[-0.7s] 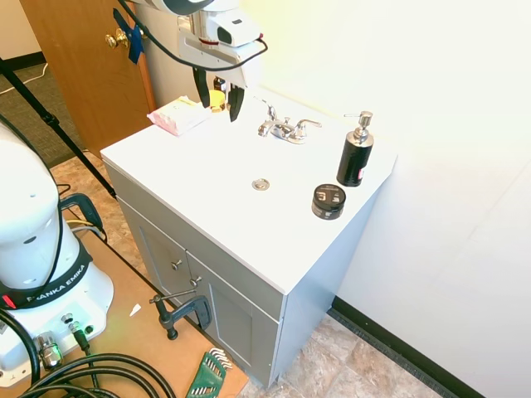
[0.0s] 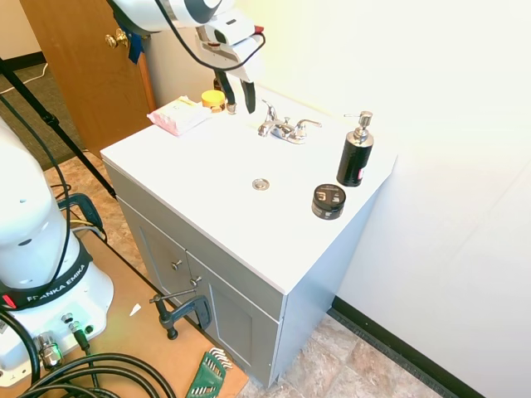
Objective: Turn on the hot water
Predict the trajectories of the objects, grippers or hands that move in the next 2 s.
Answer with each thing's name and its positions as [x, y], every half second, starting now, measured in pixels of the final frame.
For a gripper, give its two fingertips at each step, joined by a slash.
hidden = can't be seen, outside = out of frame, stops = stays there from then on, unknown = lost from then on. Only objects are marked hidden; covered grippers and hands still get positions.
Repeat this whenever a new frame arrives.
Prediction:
gripper: [256, 105]/[239, 96] [272, 98]/[258, 89] [278, 99]/[265, 91] [275, 115]/[264, 106] [265, 119]/[254, 107]

